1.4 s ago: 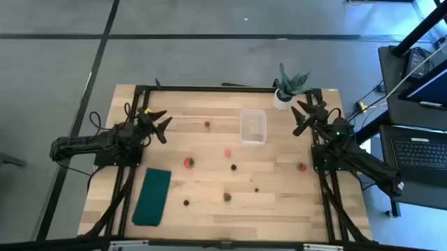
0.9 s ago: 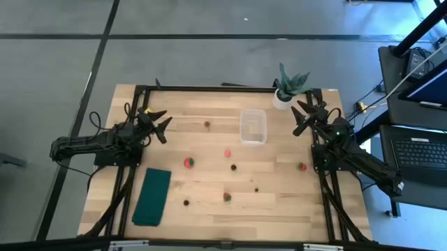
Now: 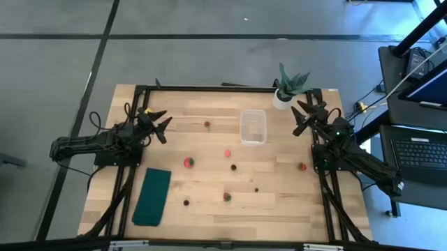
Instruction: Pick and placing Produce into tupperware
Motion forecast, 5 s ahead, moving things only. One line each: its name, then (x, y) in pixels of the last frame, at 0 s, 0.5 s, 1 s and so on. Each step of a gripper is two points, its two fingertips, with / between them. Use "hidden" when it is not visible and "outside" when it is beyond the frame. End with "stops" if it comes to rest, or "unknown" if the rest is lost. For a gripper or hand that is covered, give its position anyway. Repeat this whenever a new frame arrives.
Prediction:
robot's right gripper: (292, 107)/(297, 101) (292, 107)/(297, 101) (292, 107)/(297, 101) (292, 106)/(297, 101) (291, 113)/(295, 106) (292, 100)/(295, 94) (291, 93)/(294, 86) (287, 94)/(293, 84) (274, 113)/(280, 105) (276, 144)/(283, 135) (284, 157)/(288, 146)

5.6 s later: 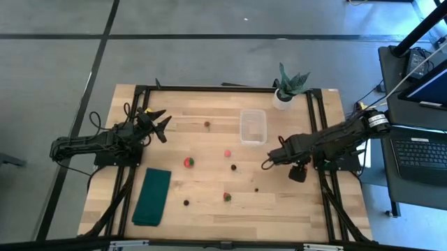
robot's right gripper: (302, 171)/(306, 159) (303, 174)/(305, 163) (303, 175)/(304, 164) (302, 176)/(303, 164) (302, 173)/(303, 167) (301, 173)/(303, 167) (295, 173)/(296, 167) (259, 133)/(261, 126) (246, 126)/(248, 119) (250, 133)/(251, 127) (251, 133)/(252, 127)

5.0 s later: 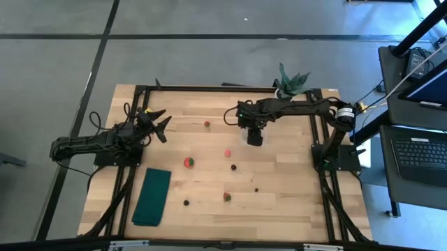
robot's right gripper: (251, 133)/(252, 127) (251, 134)/(253, 122) (253, 148)/(253, 135) (252, 174)/(250, 161) (257, 192)/(254, 182) (261, 194)/(258, 184) (260, 197)/(257, 187) (259, 198)/(257, 188) (259, 196)/(257, 191) stops

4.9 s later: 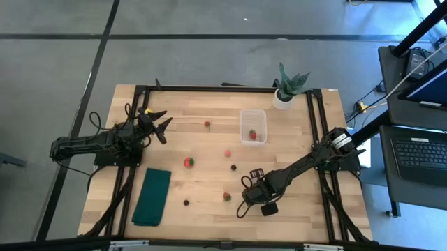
robot's right gripper: (257, 195)/(257, 193) (257, 194)/(257, 192) (249, 153)/(249, 151) (251, 124)/(252, 123) (252, 132)/(253, 131) (252, 136)/(253, 134) (251, 136)/(255, 131) (231, 134)/(236, 127) (229, 156)/(234, 149) (231, 166)/(235, 158) (230, 167)/(235, 159)

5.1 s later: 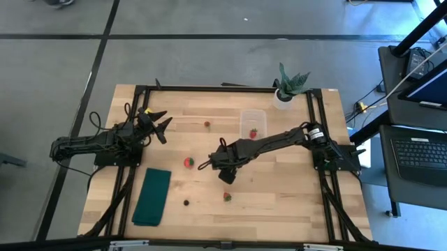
robot's right gripper: (229, 168)/(235, 158) (228, 170)/(234, 158) (231, 173)/(238, 162) (231, 175)/(236, 166) (232, 173)/(234, 169) (231, 173)/(233, 169) (231, 168)/(234, 163) (239, 121)/(243, 117) (249, 125)/(253, 121) (252, 133)/(255, 129) (251, 134)/(255, 129)

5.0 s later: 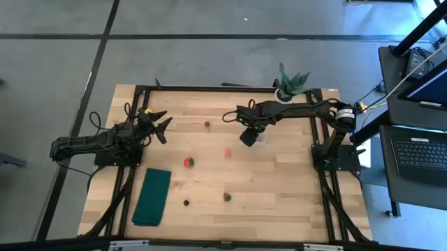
robot's left gripper: (167, 112)/(172, 117) (167, 111)/(172, 117) (169, 113)/(173, 119) (172, 116)/(176, 125) (177, 125)/(177, 140) (176, 126)/(175, 139) (178, 121)/(177, 137) (191, 144)/(192, 160) (190, 152)/(193, 167) (189, 153)/(192, 168) (188, 156)/(190, 171)
robot's right gripper: (251, 134)/(255, 129) (243, 127)/(249, 118) (231, 137)/(234, 124) (232, 140)/(235, 127) (238, 143)/(241, 131) (255, 157)/(259, 145) (264, 157)/(269, 147) stops

